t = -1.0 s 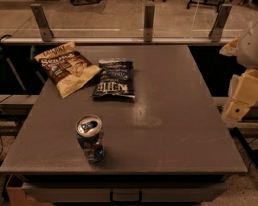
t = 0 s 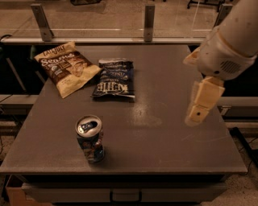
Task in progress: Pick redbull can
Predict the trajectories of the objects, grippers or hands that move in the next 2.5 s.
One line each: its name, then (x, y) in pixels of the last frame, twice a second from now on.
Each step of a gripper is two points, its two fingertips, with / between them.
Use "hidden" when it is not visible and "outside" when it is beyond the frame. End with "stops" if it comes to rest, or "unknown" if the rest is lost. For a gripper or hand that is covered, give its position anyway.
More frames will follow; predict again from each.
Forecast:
robot gripper: (185, 62)/(189, 123) (157, 73)/(163, 137) (130, 85)/(136, 150) (107, 95)/(113, 164) (91, 103)/(98, 175) (82, 116)/(84, 160)

